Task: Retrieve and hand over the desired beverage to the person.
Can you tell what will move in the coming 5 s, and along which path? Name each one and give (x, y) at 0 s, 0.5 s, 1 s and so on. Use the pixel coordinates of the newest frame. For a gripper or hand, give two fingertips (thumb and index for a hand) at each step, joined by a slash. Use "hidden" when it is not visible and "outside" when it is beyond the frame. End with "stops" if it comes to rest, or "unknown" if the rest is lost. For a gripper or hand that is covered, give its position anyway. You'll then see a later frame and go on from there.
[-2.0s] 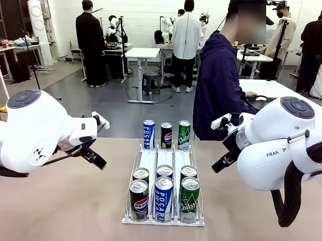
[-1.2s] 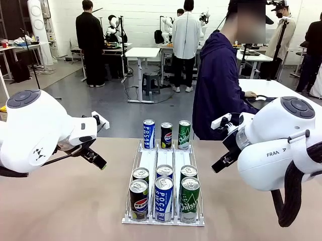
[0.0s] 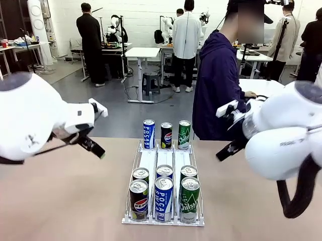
black tray with handles: (272, 107) (273, 107) (269, 106) (261, 101) (253, 99) (245, 99) (218, 100) (188, 100) (171, 99) (169, 100) (162, 102)
hand on the left: outside (283, 117)/(280, 122) (278, 115)/(275, 119) (266, 109)/(263, 113) (249, 104)/(245, 108) (227, 100)/(224, 104) (190, 96)/(187, 100) (157, 94)/(155, 97) (140, 91)/(138, 96) (134, 92)/(133, 97) (126, 93)/(125, 99)
hand on the right: (256, 95)/(253, 97) (255, 95)/(252, 97) (254, 93)/(250, 95) (249, 89)/(245, 91) (252, 88)/(248, 91) (258, 90)/(255, 94) (239, 93)/(239, 98) (214, 94)/(218, 99) (206, 91)/(206, 99) (205, 91)/(206, 101) (199, 92)/(200, 102)
robot's left gripper: (102, 156)/(86, 145) (92, 107)/(73, 95) (91, 106)/(72, 95) (30, 87)/(23, 84) (19, 68)/(18, 75) (26, 68)/(23, 76) stops
robot's right gripper: (236, 149)/(218, 159) (268, 106)/(243, 119) (270, 105)/(245, 118) outside/(311, 90) outside outside outside stops

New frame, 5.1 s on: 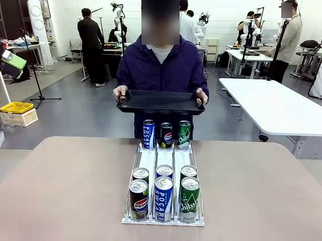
black tray with handles: (160, 102) (161, 102) (162, 101) (165, 99) (166, 98) (167, 98) (167, 99) (167, 100) stops
green Chilsung Cider can: (184, 135) (184, 135) (184, 135) (184, 135) (184, 135) (185, 125) (187, 108) (188, 91) (186, 91) (184, 114) (184, 132)
hand on the left: (124, 94)/(123, 99) (125, 93)/(123, 99) (127, 93)/(125, 99) (131, 95)/(128, 98) (133, 95)/(130, 98) (133, 95)/(130, 98) (134, 96)/(131, 99) stops
hand on the right: (198, 92)/(199, 102) (197, 92)/(199, 102) (199, 92)/(200, 100) (206, 93)/(206, 99) (191, 109)/(201, 117) (179, 109)/(194, 118) (181, 93)/(195, 100) (181, 76)/(196, 83) (180, 76)/(194, 84) (179, 101)/(192, 108) (178, 120)/(191, 126)

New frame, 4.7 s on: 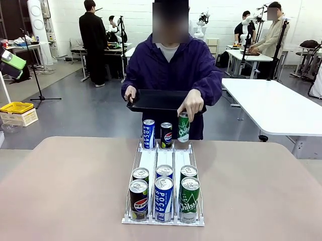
green Chilsung Cider can: (184, 127) (184, 135) stops
hand on the left: (133, 97)/(130, 101) (132, 98)/(129, 101) (128, 99)/(125, 102) (127, 101)/(123, 104) (127, 100)/(124, 104) (129, 97)/(126, 101) (132, 96)/(129, 100) stops
hand on the right: (178, 115)/(191, 122) (178, 124)/(191, 130) (189, 107)/(195, 113) (195, 96)/(197, 104) (195, 95)/(197, 103) (196, 93)/(199, 101) outside outside outside outside outside
robot's right gripper: outside outside (317, 122)/(303, 119) (245, 143)/(213, 137) (230, 138)/(200, 132) (231, 139)/(200, 133) (220, 159)/(188, 156) (205, 177)/(175, 175) (205, 180)/(175, 178) (211, 185)/(181, 183) (212, 190)/(182, 188)

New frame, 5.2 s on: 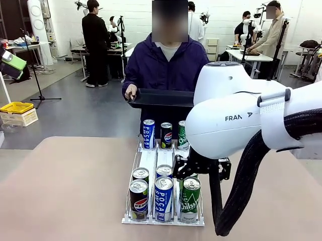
black tray with handles: (167, 99) (167, 99) (167, 99) (167, 99) (167, 97) (168, 96) (164, 102) (161, 109) (161, 118) (162, 120) (162, 120)
green Chilsung Cider can: (190, 200) (190, 200) (190, 200) (191, 190) (196, 142) (200, 93) (197, 89) (194, 84) stops
green Chilsung Cider can: (188, 187) (188, 187) (188, 187) (188, 188) (189, 194) (190, 200) stops
hand on the left: (134, 95)/(130, 99) (134, 95)/(130, 99) (134, 95)/(130, 99) (134, 94)/(130, 99) (134, 92)/(131, 97) (134, 89)/(132, 94) (127, 94)/(125, 100) (120, 98)/(117, 105) (117, 107)/(114, 114) (116, 110)/(113, 117) (117, 109)/(114, 117)
hand on the right: outside outside outside outside outside outside outside (207, 97)/(208, 109) (210, 104)/(211, 117) stops
robot's right gripper: (213, 190)/(182, 188) (209, 192)/(180, 190) (194, 194)/(189, 194) (200, 194)/(182, 193) (213, 166)/(190, 165) (214, 88)/(190, 87) (206, 73)/(186, 72) stops

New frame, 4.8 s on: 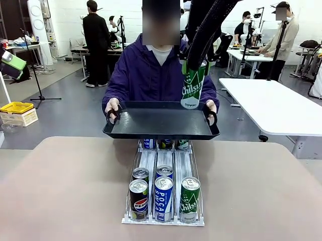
black tray with handles: (162, 120) (162, 120) (163, 119) (163, 118) (163, 118) (163, 118) (165, 113) (169, 102) (169, 100) (166, 103) (165, 105)
green Chilsung Cider can: (194, 84) (192, 85) (191, 89) (188, 98) (188, 106) (188, 107) (189, 102) (189, 92) (187, 90) (183, 95) (182, 97)
hand on the left: (116, 110)/(113, 117) (117, 109)/(114, 116) (118, 107)/(115, 115) (118, 106)/(115, 113) (119, 105)/(116, 112) (119, 105)/(117, 113) (122, 101)/(119, 108) (129, 93)/(127, 100) (132, 93)/(130, 99) (131, 97)/(129, 103) (130, 93)/(126, 102)
hand on the right: (208, 105)/(210, 119) (210, 106)/(212, 119) (211, 107)/(212, 119) (211, 107)/(212, 118) (210, 108)/(212, 118) (210, 108)/(212, 119) (211, 103)/(212, 114) (211, 92)/(213, 104) (207, 91)/(210, 101) (201, 96)/(203, 104) (199, 99)/(200, 106)
robot's right gripper: (205, 75)/(186, 74) (204, 77)/(185, 76) (202, 81)/(186, 79) (198, 91)/(182, 89) (200, 98)/(179, 96) (202, 93)/(178, 92) (205, 86)/(179, 84) (245, 53)/(216, 56) (279, 107)/(252, 112) (278, 104)/(251, 109) (290, 97)/(271, 103)

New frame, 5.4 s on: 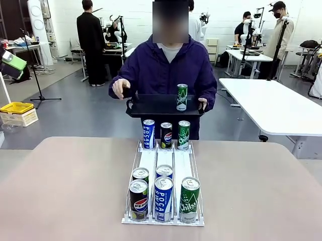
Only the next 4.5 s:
blue Pocari Sweat can: (149, 135) (149, 135) (149, 135) (149, 134) (149, 125) (147, 101) (145, 84) (147, 98) (148, 113) (148, 128)
hand on the left: (129, 86)/(121, 98) (150, 102)/(140, 108) (155, 114)/(142, 120) (155, 123)/(143, 128) (155, 113)/(143, 118) (154, 87)/(141, 92) (152, 69)/(139, 73) (154, 84)/(141, 89) (145, 92)/(134, 99) (132, 97)/(124, 108)

